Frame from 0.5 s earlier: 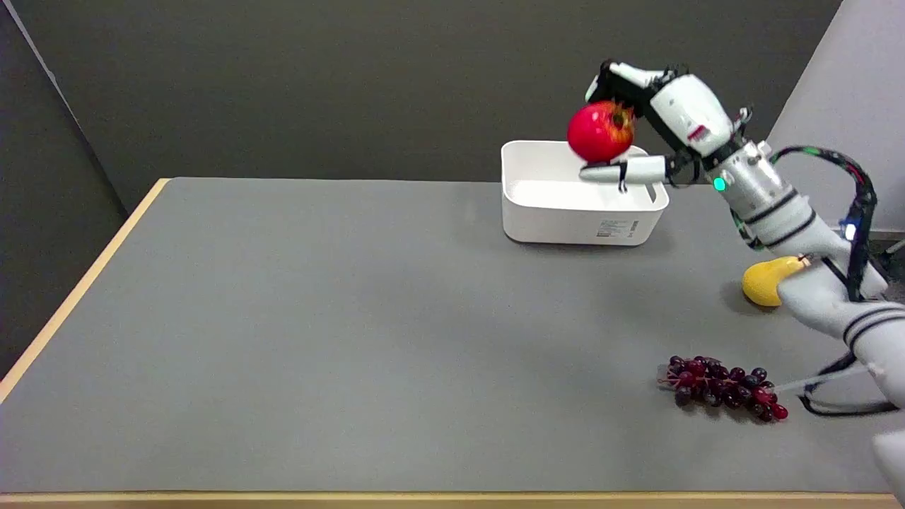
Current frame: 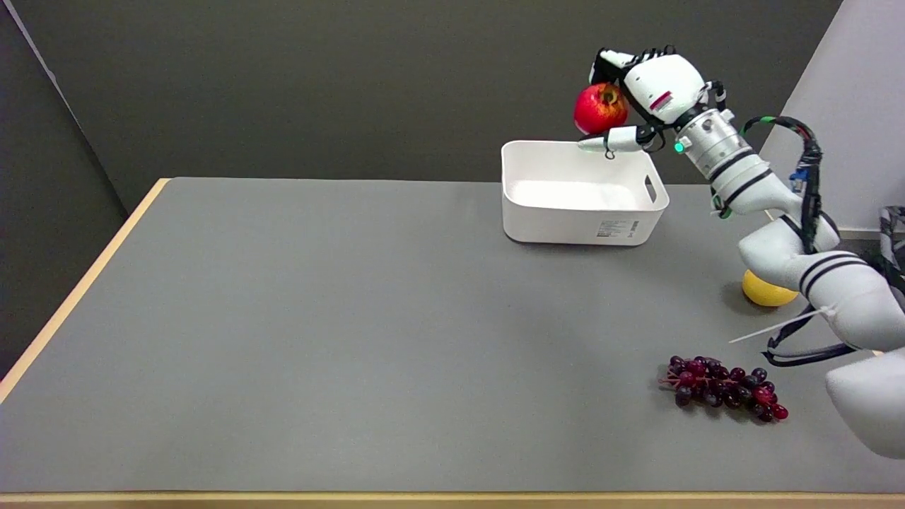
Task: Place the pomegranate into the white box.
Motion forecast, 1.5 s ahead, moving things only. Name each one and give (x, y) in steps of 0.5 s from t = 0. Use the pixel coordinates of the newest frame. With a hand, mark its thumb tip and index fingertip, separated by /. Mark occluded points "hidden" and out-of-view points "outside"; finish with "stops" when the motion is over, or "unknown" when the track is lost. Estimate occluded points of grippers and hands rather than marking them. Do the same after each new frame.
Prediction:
red pomegranate: (601, 109) (612, 147) (590, 184) (574, 206)
white five-fingered robot hand: (580, 144)/(593, 83) (595, 177)/(607, 126) (582, 178)/(593, 112) (578, 167)/(592, 96)

